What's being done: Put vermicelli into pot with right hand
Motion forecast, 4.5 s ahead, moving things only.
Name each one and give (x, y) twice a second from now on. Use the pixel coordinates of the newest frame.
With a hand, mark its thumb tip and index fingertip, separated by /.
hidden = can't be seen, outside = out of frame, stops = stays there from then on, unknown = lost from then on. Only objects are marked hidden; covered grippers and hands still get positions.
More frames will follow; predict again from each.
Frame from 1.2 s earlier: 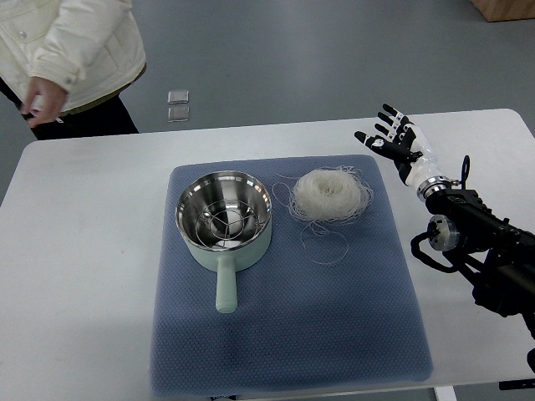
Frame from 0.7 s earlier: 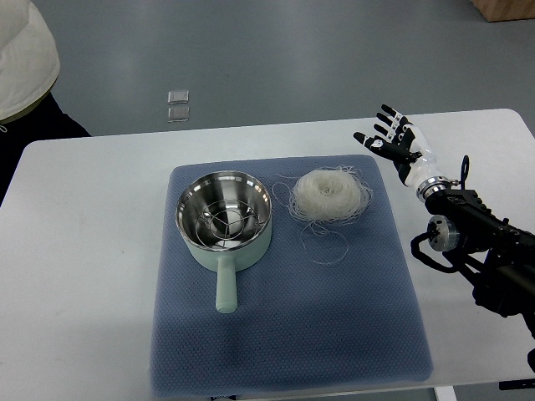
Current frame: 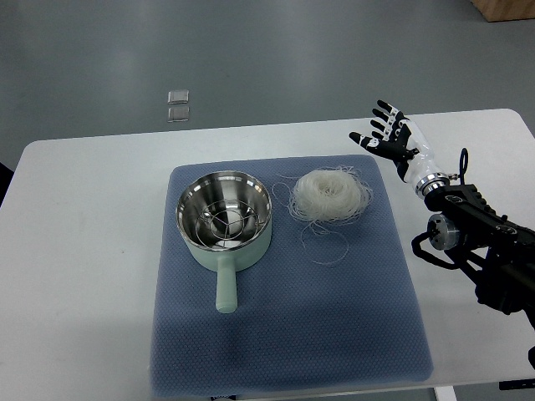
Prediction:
white vermicelli bundle: (329, 195) (329, 195) (329, 195) (329, 196) (330, 196) (305, 176) (248, 147) (232, 190) (222, 215) (222, 215)
white and black robot hand: (350, 135)/(379, 102) (332, 147)/(345, 98) (323, 172)/(309, 118) (331, 207)/(289, 163) (338, 215)/(300, 180) (312, 189)/(284, 158) (253, 155)/(228, 116) (241, 181)/(200, 133) (256, 168)/(227, 106) (323, 130)/(343, 86)

